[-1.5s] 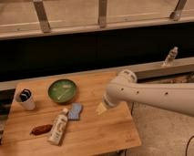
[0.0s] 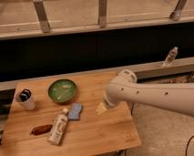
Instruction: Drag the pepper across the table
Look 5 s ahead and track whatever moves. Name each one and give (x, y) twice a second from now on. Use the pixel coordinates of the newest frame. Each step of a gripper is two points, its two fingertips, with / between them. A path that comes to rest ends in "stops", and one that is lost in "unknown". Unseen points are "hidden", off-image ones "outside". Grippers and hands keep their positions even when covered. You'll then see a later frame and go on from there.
robot's right gripper: (98, 113)/(114, 99) (97, 113)/(112, 99) (86, 112)/(98, 95) (66, 119)/(75, 98) (62, 120)/(71, 99) (66, 123)/(74, 101) (54, 125)/(60, 102) (30, 126)/(34, 104) (28, 127)/(31, 106) (31, 135)/(35, 113) (33, 140)/(38, 119)

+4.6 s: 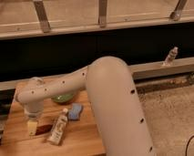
dark red pepper: (42, 130) (42, 130) (42, 129) (42, 129) (41, 125) (41, 122) (45, 115) (48, 110) (49, 108) (49, 108) (50, 107)
robot's right gripper: (31, 136)/(36, 115) (34, 141)/(40, 119) (38, 139)/(42, 123) (38, 133)/(39, 129) (37, 126)/(38, 125) (37, 123)/(37, 122) (42, 116)/(42, 115) (44, 111)/(45, 110) (46, 109)/(46, 108) (45, 111)/(47, 105) (44, 115)/(48, 102)

